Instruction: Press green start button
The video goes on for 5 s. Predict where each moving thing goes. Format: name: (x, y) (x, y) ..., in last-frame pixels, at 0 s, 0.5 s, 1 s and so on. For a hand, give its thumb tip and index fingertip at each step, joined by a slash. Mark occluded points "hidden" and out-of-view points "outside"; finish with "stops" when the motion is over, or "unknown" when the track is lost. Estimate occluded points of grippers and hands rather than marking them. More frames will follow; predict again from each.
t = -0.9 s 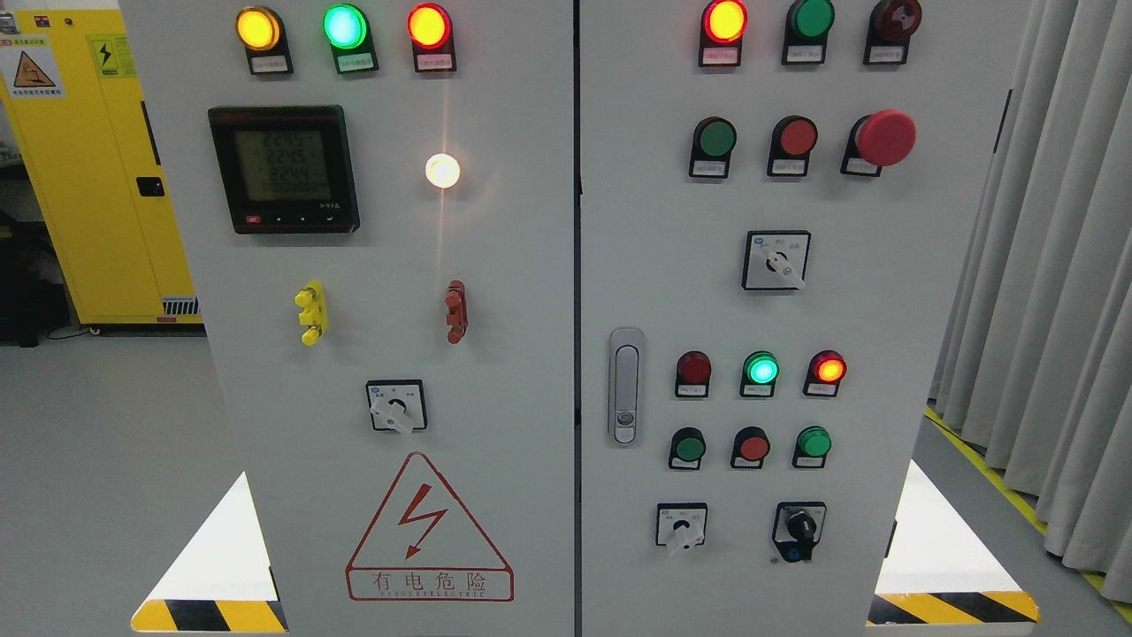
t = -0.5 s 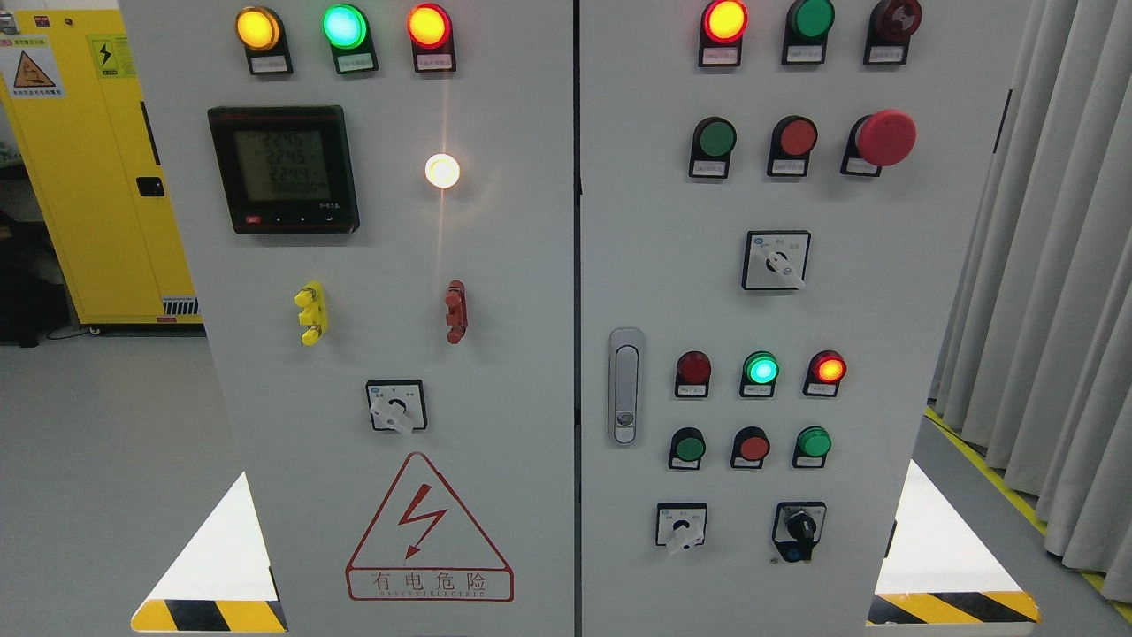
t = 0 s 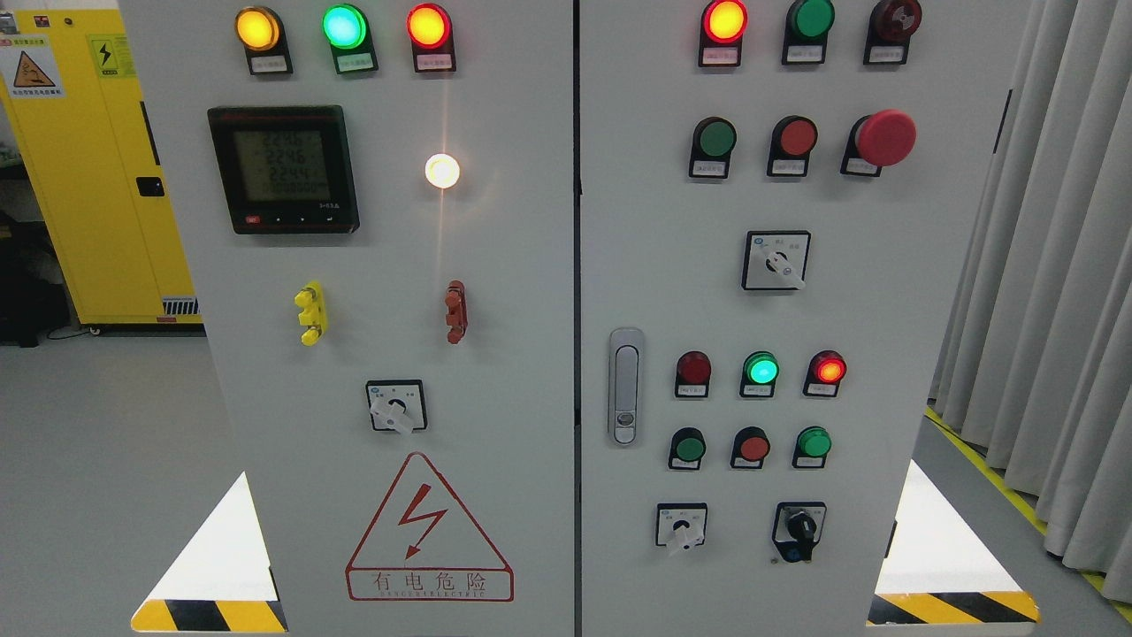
robot hand: outside outside outside outside outside outside (719, 627)/(714, 529) (713, 601)/(706, 498) (707, 575)/(699, 468) (704, 563)/(698, 457) (704, 560)/(699, 455)

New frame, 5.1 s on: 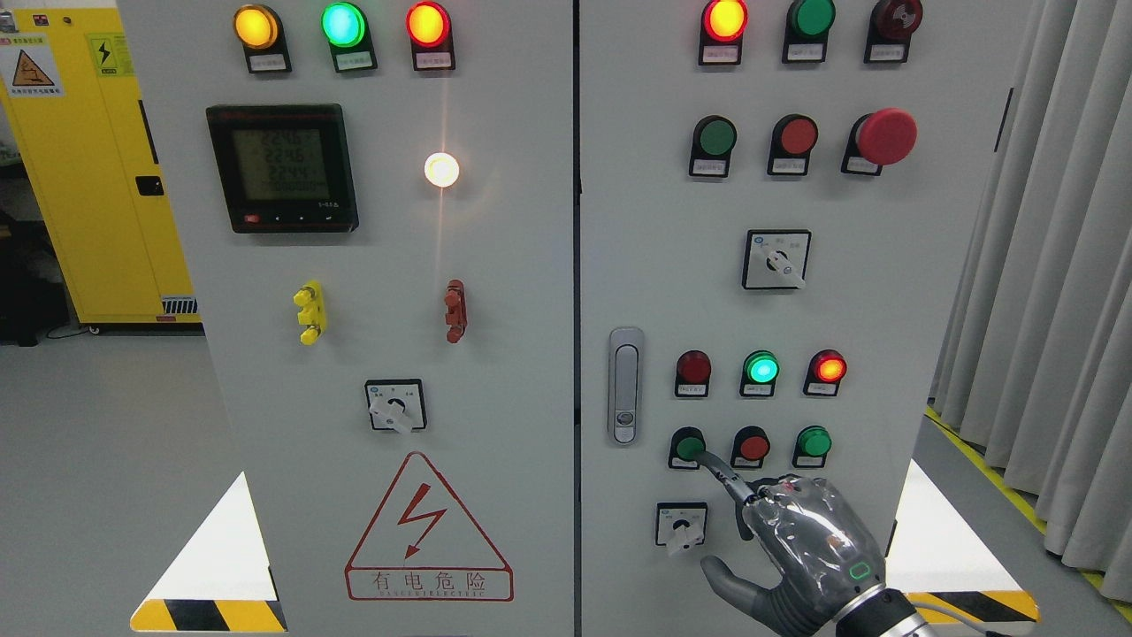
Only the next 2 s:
robot hand: (704, 559)/(699, 455) (702, 555)/(697, 452) (702, 551)/(697, 450) (695, 560)/(697, 451) (690, 604)/(700, 479)

